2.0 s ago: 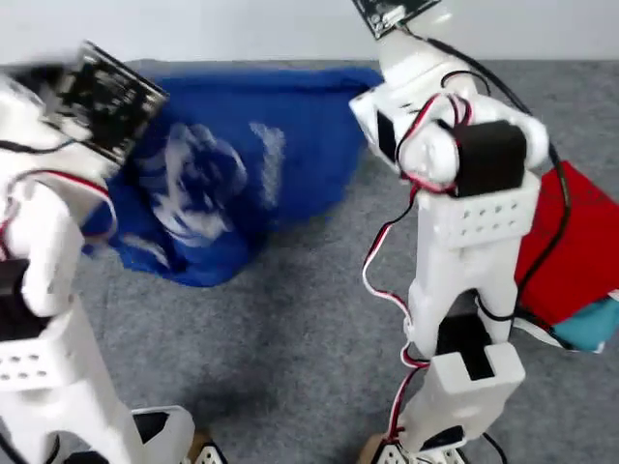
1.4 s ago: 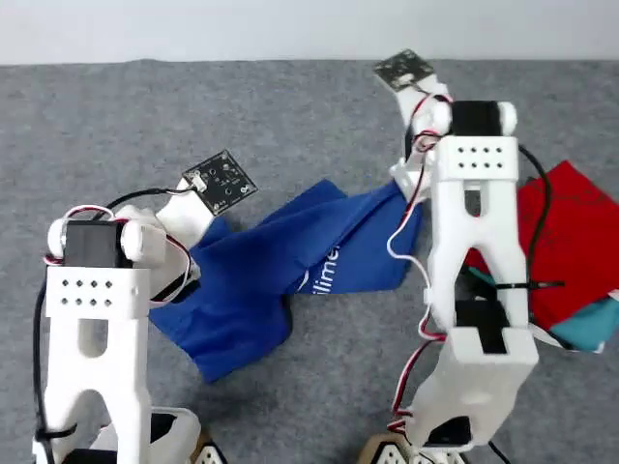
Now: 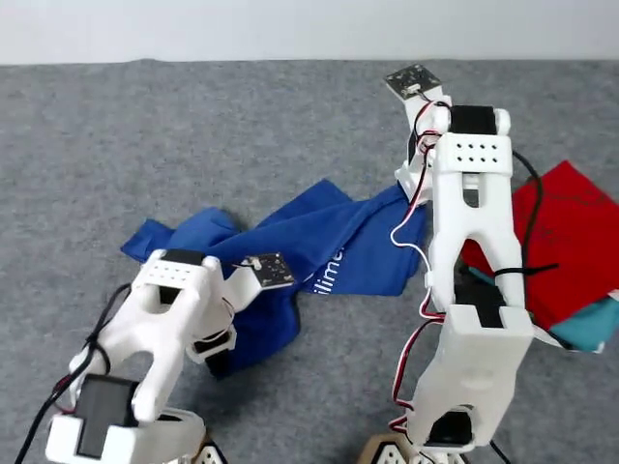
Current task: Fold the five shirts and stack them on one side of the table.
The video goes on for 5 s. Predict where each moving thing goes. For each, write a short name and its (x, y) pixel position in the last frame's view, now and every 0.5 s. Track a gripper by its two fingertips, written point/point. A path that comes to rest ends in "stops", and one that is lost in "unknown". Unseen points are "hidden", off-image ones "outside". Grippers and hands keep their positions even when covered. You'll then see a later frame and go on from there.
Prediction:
blue printed T-shirt: (269, 263) (270, 249) (244, 192) (245, 176) (247, 249) (261, 266) (256, 234) (250, 220) (255, 235) stops
left gripper: (213, 369)/(221, 369) (193, 285)/(199, 288) (97, 154)/(102, 158) (15, 109)/(22, 110) (4, 157)/(13, 157) (81, 147)/(88, 149) (114, 79)/(121, 82) (125, 48)/(132, 51) (152, 144)/(159, 148) (159, 190)/(165, 194) (160, 196)/(165, 200)
right gripper: (409, 191)/(416, 189) (412, 171)/(418, 169) (438, 126)/(446, 124) (484, 99)/(494, 97) (493, 139)/(504, 137) (456, 144)/(464, 142) (437, 115)/(444, 113) (433, 99)/(441, 97) (404, 163)/(421, 160) (370, 214)/(397, 208) (365, 232)/(389, 227)

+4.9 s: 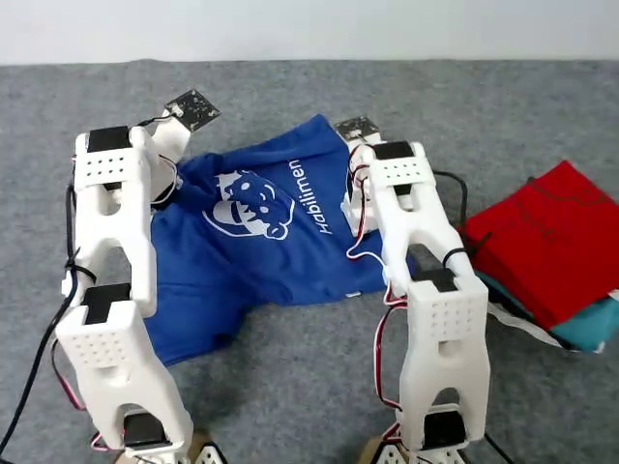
blue printed T-shirt: (258, 238) (261, 239) (269, 253) (275, 263) (276, 265) (276, 265) (275, 249) (274, 229) (267, 179) (265, 163) (262, 235)
left gripper: (160, 196)/(165, 200) (160, 196)/(165, 200) (160, 196)/(165, 200) (160, 196)/(165, 200) (171, 195)/(177, 199) (173, 197)/(178, 201) (162, 162)/(168, 166) (149, 119)/(155, 123) (112, 50)/(118, 54) (19, 106)/(28, 107) (43, 85)/(52, 87)
right gripper: (364, 230)/(391, 224) (369, 238)/(381, 236) (382, 291)/(392, 288) (385, 294)/(402, 290) (374, 222)/(400, 218) (365, 196)/(388, 193) (373, 159)/(390, 157) (385, 115)/(396, 113) (421, 61)/(429, 59) (509, 68)/(527, 66) (470, 130)/(482, 128)

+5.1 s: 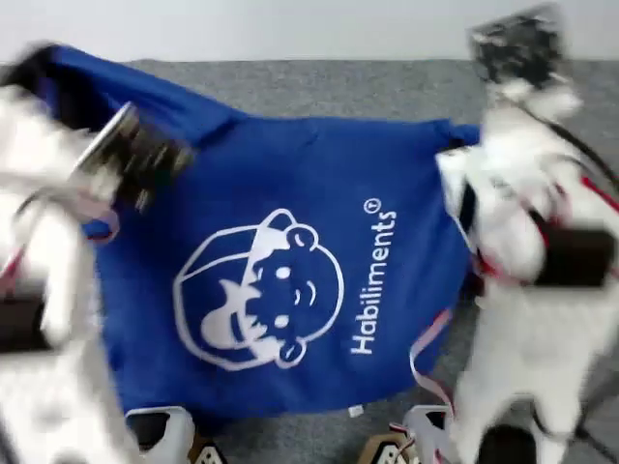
blue printed T-shirt: (261, 253) (278, 248) (281, 222) (283, 227) (284, 251) (278, 272) (277, 276) stops
left gripper: (53, 74)/(63, 77) (148, 94)/(155, 98) (159, 77)/(165, 81) (160, 115)/(166, 119) (158, 190)/(164, 194) (161, 271)/(167, 275) (163, 311)/(171, 313) (155, 287)/(173, 290) (147, 263)/(174, 268) (151, 261)/(179, 267) (154, 258)/(183, 266)
right gripper: (456, 144)/(465, 142) (412, 139)/(420, 137) (411, 109)/(418, 107) (412, 124)/(420, 122) (414, 170)/(422, 168) (414, 235)/(422, 233) (410, 282)/(419, 280) (408, 255)/(426, 252) (406, 229)/(432, 225) (405, 222)/(431, 220) (403, 215)/(430, 214)

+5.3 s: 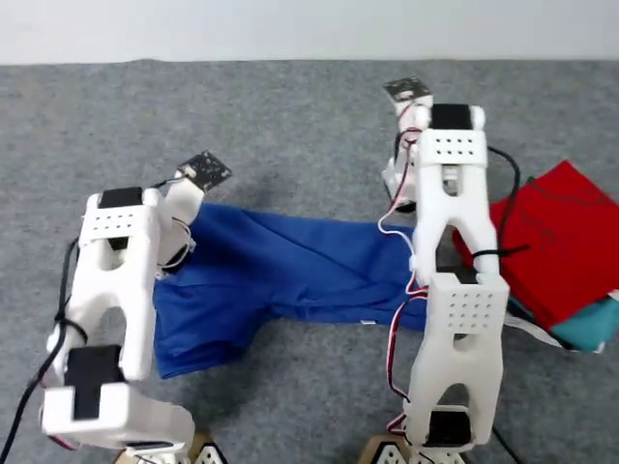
blue printed T-shirt: (277, 276) (277, 276) (277, 270) (280, 264) stops
left gripper: (157, 257)/(186, 265) (159, 273)/(184, 286) (175, 286)/(187, 292) (181, 291)/(189, 295) (175, 287)/(186, 291) (170, 285)/(182, 289) (174, 291)/(183, 295) (176, 294)/(184, 298) (176, 298)/(185, 302) (173, 312)/(187, 318) (171, 327)/(190, 334)
right gripper: (402, 211)/(429, 211) (408, 228)/(427, 228) (409, 210)/(421, 210) (422, 200)/(431, 201) (428, 197)/(443, 199) (406, 225)/(430, 226) (405, 253)/(426, 253) (400, 250)/(421, 249) (395, 242)/(416, 241) (402, 238)/(419, 237) (409, 235)/(421, 234)

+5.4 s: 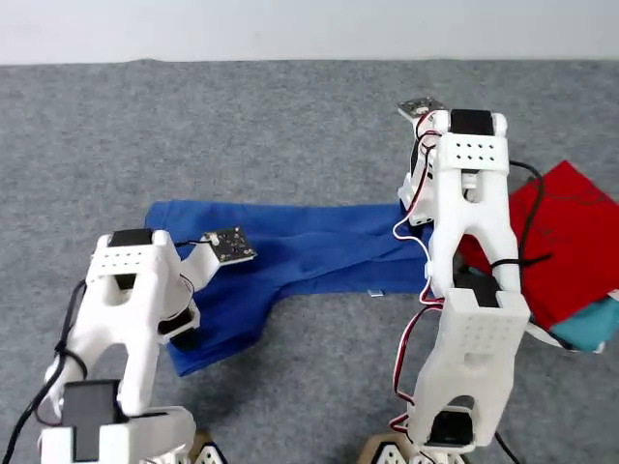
blue printed T-shirt: (280, 264) (280, 264) (282, 264) (269, 221) (256, 179) (261, 191) (271, 216) (280, 241) (282, 238) (282, 228) (282, 235)
left gripper: (169, 338)/(192, 347) (200, 337)/(209, 339) (192, 308)/(199, 310) (112, 192)/(121, 193) (33, 76)/(43, 77) (55, 67)/(64, 68) (102, 84)/(109, 87) (148, 102)/(155, 105) (158, 122)/(164, 125) (158, 142)/(164, 146) (156, 186)/(162, 190)
right gripper: (414, 232)/(423, 231) (414, 232)/(423, 231) (416, 230)/(425, 229) (451, 183)/(462, 181) (485, 135)/(498, 132) (476, 126)/(488, 124) (456, 127)/(466, 125) (436, 128)/(444, 126) (429, 134)/(437, 132) (424, 140)/(432, 138) (421, 175)/(429, 173)

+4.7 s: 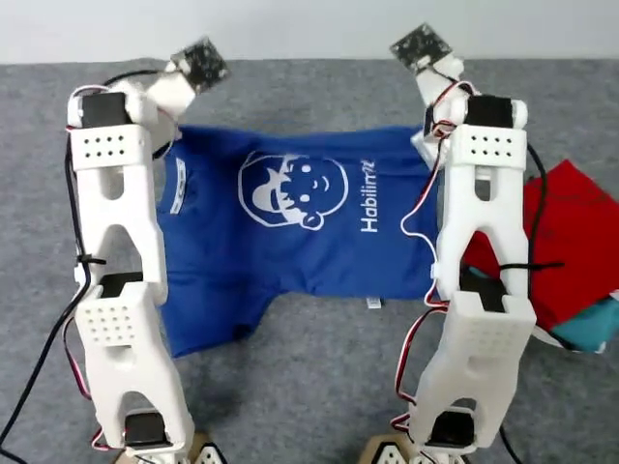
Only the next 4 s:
blue printed T-shirt: (282, 224) (282, 242) (281, 250) (280, 253) stops
left gripper: (159, 150)/(164, 154) (154, 211)/(160, 214) (153, 282)/(160, 285) (143, 311)/(165, 315) (136, 272)/(159, 277) (155, 222)/(178, 228) (184, 220)/(201, 227) (194, 223)/(205, 228) (195, 223)/(205, 227)
right gripper: (423, 142)/(430, 140) (420, 196)/(427, 194) (418, 242)/(426, 241) (422, 254)/(441, 250) (427, 212)/(451, 206) (404, 183)/(429, 178) (386, 194)/(408, 191) (424, 205)/(438, 204) (437, 194)/(456, 193)

